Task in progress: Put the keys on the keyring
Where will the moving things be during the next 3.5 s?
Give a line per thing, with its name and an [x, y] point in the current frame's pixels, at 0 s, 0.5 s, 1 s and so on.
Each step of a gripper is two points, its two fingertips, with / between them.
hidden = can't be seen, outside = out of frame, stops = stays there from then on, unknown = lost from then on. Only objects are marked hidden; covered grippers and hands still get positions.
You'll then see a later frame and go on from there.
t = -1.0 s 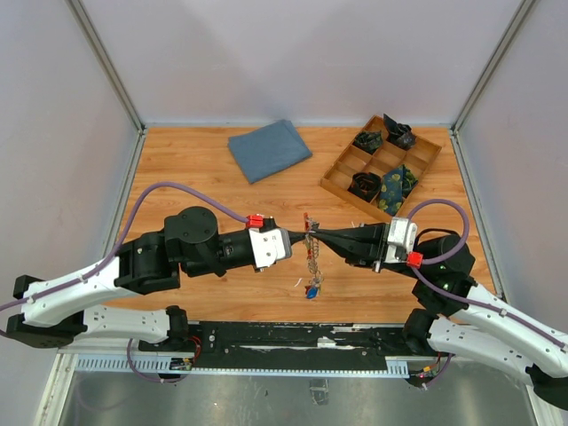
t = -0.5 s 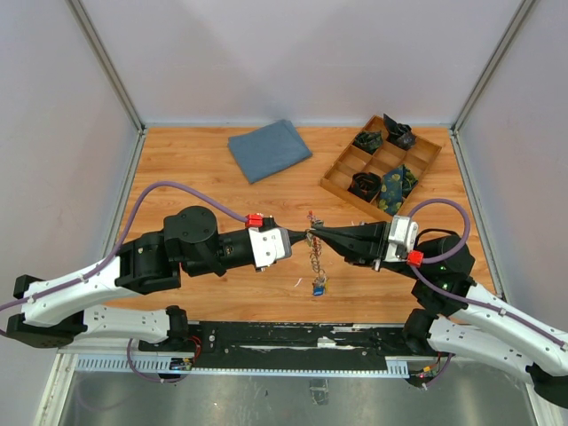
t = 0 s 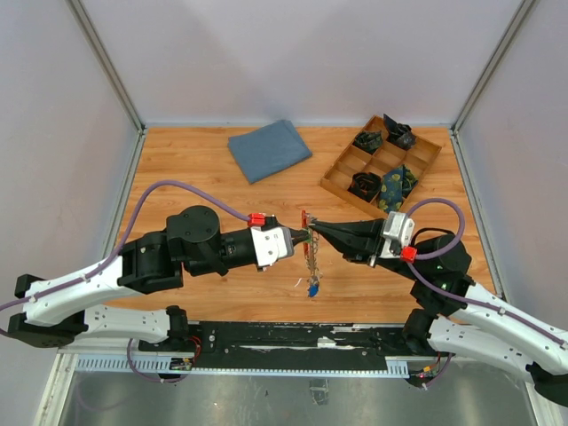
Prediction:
robot's left gripper: [309, 236]/[310, 238] [303, 229]/[304, 231] [302, 222]/[307, 233] [301, 222]/[306, 233] [252, 174]/[267, 183] [228, 179]/[244, 184] [222, 184]/[241, 188] [192, 188]/[221, 187]
robot's right gripper: [310, 221]/[310, 221] [311, 220]/[311, 220] [316, 221]/[316, 221] [313, 225]/[313, 225] [308, 221]/[308, 221] [307, 226]/[308, 225] [302, 224]/[325, 206] [355, 204]/[386, 194]

